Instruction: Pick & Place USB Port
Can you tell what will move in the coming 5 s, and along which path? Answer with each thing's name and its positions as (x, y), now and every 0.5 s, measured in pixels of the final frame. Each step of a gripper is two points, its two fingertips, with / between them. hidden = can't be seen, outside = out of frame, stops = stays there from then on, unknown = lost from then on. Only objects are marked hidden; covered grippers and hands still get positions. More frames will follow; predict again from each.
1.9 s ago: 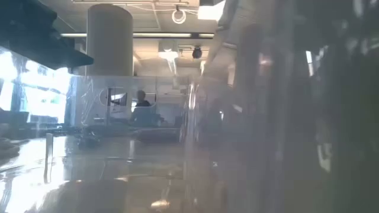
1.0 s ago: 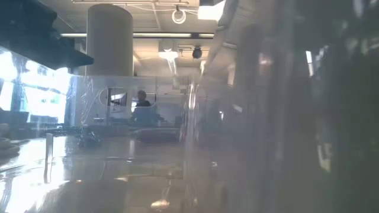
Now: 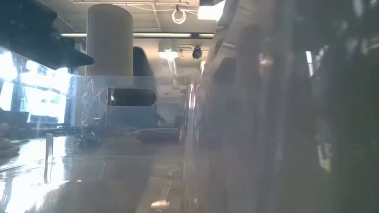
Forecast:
left gripper: (93, 61)/(76, 65) (93, 61)/(76, 65) (93, 61)/(76, 65) (93, 61)/(76, 65) (93, 61)/(76, 65) (93, 61)/(76, 65) (93, 61)/(76, 65) (93, 57)/(76, 61) (95, 35)/(79, 42) (87, 22)/(72, 26) (73, 21)/(61, 18)

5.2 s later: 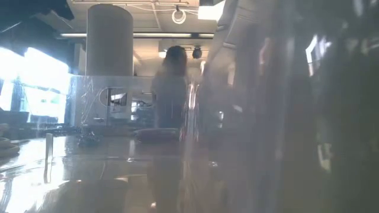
left gripper: (73, 18)/(62, 15) (75, 27)/(64, 25) (75, 30)/(65, 28) (76, 31)/(66, 29) (76, 32)/(66, 30) (77, 32)/(66, 31) (77, 33)/(66, 32) (77, 35)/(66, 33) (77, 38)/(67, 37) stops

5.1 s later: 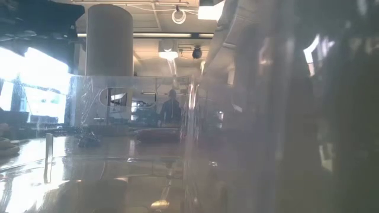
coiled grey USB cable: hidden hidden hidden hidden hidden hidden hidden hidden (162, 2) (158, 3) (146, 5)
left gripper: (77, 38)/(67, 37) (77, 37)/(67, 36) (76, 26)/(64, 25) outside outside outside outside outside outside outside outside

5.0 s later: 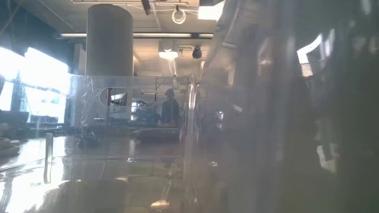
coiled grey USB cable: (146, 5) (122, 5) (108, 6) hidden hidden hidden hidden (80, 44) (71, 65) (56, 101) (58, 81)
clear plastic bin: (139, 127) (139, 127) (139, 127) (139, 127) (139, 127) (139, 127) (139, 127) (139, 127) (123, 127) (95, 127) (96, 127)

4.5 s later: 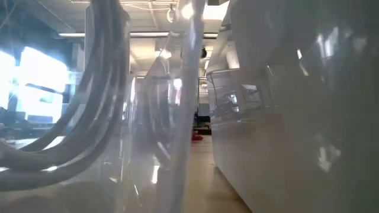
coiled grey USB cable: (56, 101) (58, 81) (59, 66) stops
right gripper: outside outside outside outside outside outside outside (145, 62)/(165, 62) (157, 95)/(181, 95) (159, 110)/(183, 110) (160, 120)/(184, 120)

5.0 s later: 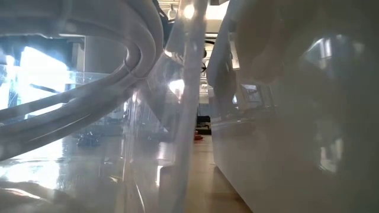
coiled red cable: (168, 135) (168, 135) (168, 135) (172, 136) (180, 137) (182, 138) hidden hidden hidden hidden hidden
right gripper: (160, 120)/(184, 120) (161, 126)/(184, 126) (162, 131)/(184, 131) (166, 136)/(182, 136) (171, 137)/(179, 137) (173, 137)/(180, 137) outside outside outside outside outside

